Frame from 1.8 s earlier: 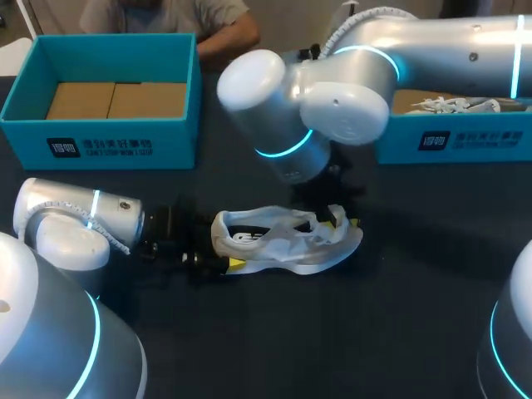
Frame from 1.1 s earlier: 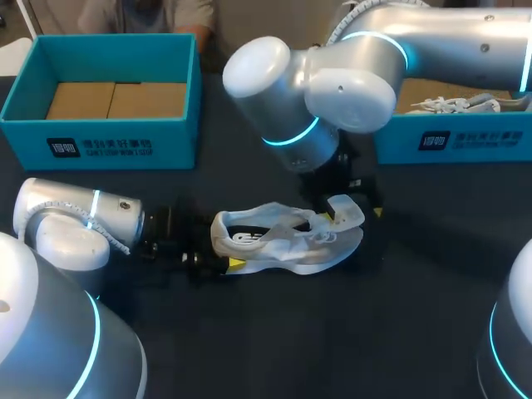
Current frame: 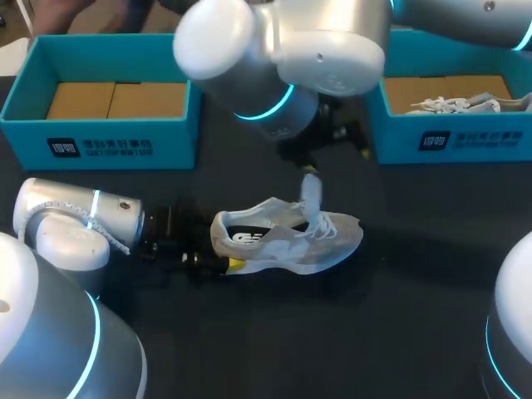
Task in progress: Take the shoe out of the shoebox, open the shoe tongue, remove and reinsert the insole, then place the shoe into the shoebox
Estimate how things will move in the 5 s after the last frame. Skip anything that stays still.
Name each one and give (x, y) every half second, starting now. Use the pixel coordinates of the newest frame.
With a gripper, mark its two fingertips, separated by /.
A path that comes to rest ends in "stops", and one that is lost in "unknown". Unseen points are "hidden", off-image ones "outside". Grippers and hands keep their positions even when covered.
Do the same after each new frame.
robot's right gripper: (318, 166)/(362, 153) (276, 148)/(318, 120) (249, 165)/(274, 127) (266, 180)/(268, 173) (262, 177)/(262, 177) (260, 184)/(260, 184) (255, 204)/(255, 204) (259, 216)/(259, 216) (269, 231)/(269, 231) (271, 227)/(271, 225) (269, 234)/(268, 222)

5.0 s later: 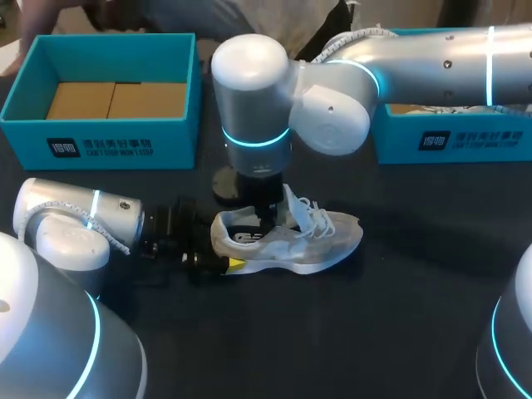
black insole with white logo: (289, 239) (289, 239) (289, 241) (291, 240) (292, 235) (290, 230) (282, 223) (269, 220) stops
robot's right gripper: (269, 234)/(268, 222) (265, 247)/(263, 235) (266, 249)/(266, 247) (277, 249)/(277, 248) (281, 232)/(281, 232) (282, 216)/(282, 216) (274, 204)/(273, 204) (253, 201)/(252, 201) (250, 209)/(244, 194) (266, 214)/(250, 188) (266, 215)/(254, 194)

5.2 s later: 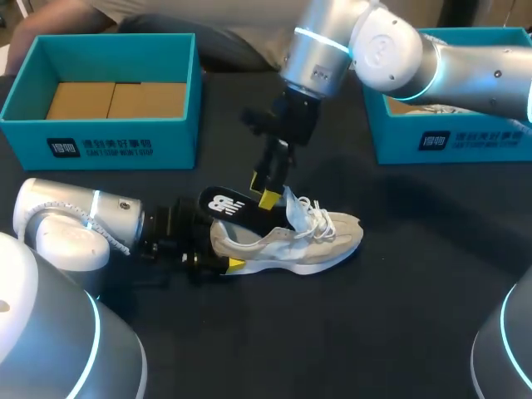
black insole with white logo: (265, 219) (265, 219) (265, 219) (265, 219) (265, 219) (265, 219) (260, 213) (246, 185) (246, 163) (247, 142) (247, 130)
robot's right gripper: (264, 209)/(256, 193) (259, 207)/(255, 198) (254, 216)/(250, 209) (252, 222)/(250, 218) (248, 218)/(245, 215) (243, 220)/(241, 218) (237, 211)/(237, 211) (220, 167)/(220, 167) (210, 120)/(209, 120) (223, 117)/(223, 116) (224, 118)/(224, 117)

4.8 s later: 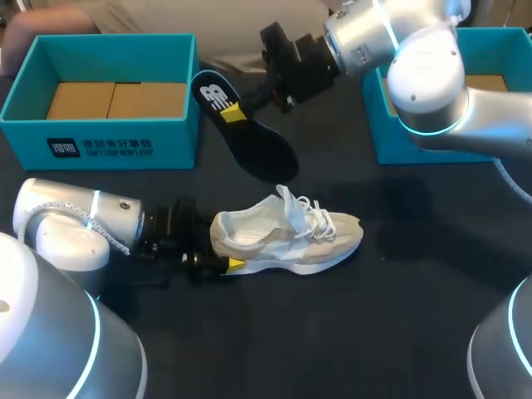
black insole with white logo: (248, 133) (246, 126) (255, 96) (252, 65) (250, 42) (251, 44) (264, 38) (279, 53) (294, 74) (304, 96) (308, 121)
robot's right gripper: (224, 118)/(224, 117) (223, 109)/(223, 108) (232, 73)/(232, 73) (230, 29)/(231, 30) (235, 12)/(235, 12) (239, 10)/(239, 11) outside outside (282, 15)/(282, 16) (286, 48)/(286, 49) (291, 71)/(291, 72)

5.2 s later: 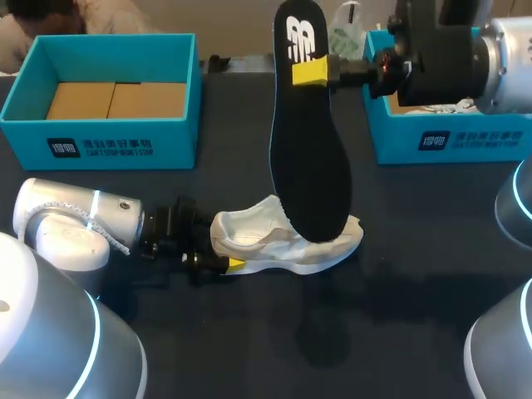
robot's left gripper: (242, 233)/(244, 263) (242, 233)/(244, 263) (240, 234)/(242, 265) (228, 231)/(230, 262) (219, 220)/(223, 252) (218, 216)/(222, 250) (223, 205)/(228, 239) (227, 200)/(231, 234) (226, 202)/(231, 236) (236, 203)/(241, 239) (246, 190)/(251, 224)

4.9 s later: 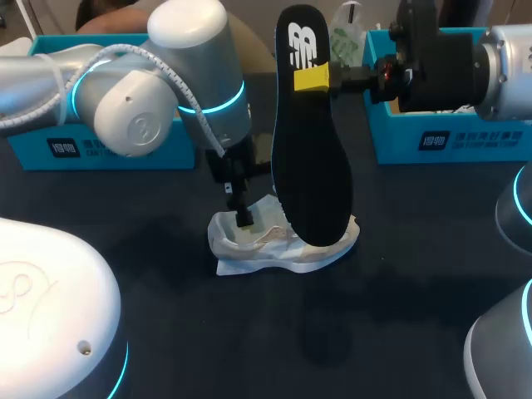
white and beige sneaker: (283, 239) (283, 239) (283, 239) (283, 238) (277, 234) (277, 235) (278, 223) (273, 226) (276, 230) (283, 232) (285, 232)
robot's left gripper: (242, 194)/(248, 228) (259, 191)/(266, 222) (267, 206)/(272, 229) (272, 224)/(272, 226) (271, 220)/(271, 221) (277, 225)/(276, 225) (285, 211)/(283, 211) (281, 213)/(280, 213) (288, 218)/(287, 218) (297, 226)/(295, 226) (318, 223)/(293, 220)

